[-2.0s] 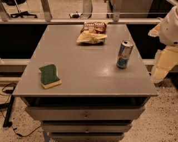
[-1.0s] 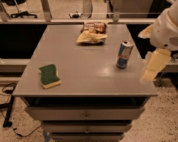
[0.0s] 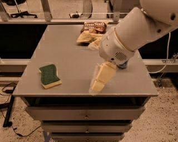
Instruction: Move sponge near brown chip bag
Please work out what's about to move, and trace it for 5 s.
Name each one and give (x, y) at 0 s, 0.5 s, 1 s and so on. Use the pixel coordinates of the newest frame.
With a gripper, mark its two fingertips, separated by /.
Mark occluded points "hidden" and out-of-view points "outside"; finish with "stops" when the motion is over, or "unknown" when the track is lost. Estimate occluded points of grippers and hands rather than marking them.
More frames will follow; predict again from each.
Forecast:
green and yellow sponge: (50, 76) (50, 76) (50, 76) (50, 76) (50, 76) (50, 76) (49, 77) (53, 70) (59, 54) (69, 35) (75, 26)
robot gripper: (89, 47)/(92, 93) (81, 50)/(80, 95) (73, 52)/(67, 97) (64, 53)/(58, 95) (59, 54)/(54, 93) (55, 61)/(50, 89) (53, 68)/(49, 84) (57, 64)/(53, 75) (61, 49)/(60, 54) (71, 30)/(70, 35) (76, 19)/(76, 25)

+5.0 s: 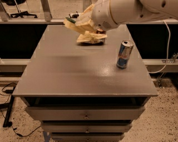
green and yellow sponge: (75, 26) (78, 17) (90, 2) (106, 1) (118, 2) (122, 9) (121, 19) (121, 25) (120, 32) (119, 37) (117, 43)
robot gripper: (76, 19)/(76, 25) (80, 12)/(80, 17) (92, 0)/(92, 1) outside (123, 0)/(122, 1) (125, 7)/(126, 11) (124, 16)/(125, 20) (123, 22)/(124, 26) (123, 28)/(123, 32) (119, 29)/(123, 39) (116, 31)/(123, 45)

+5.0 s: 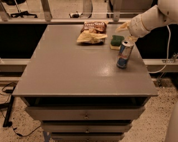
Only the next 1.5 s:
robot gripper: (116, 31)/(123, 45) (114, 14)/(121, 45) (119, 6)/(119, 41) (125, 0)/(118, 37)

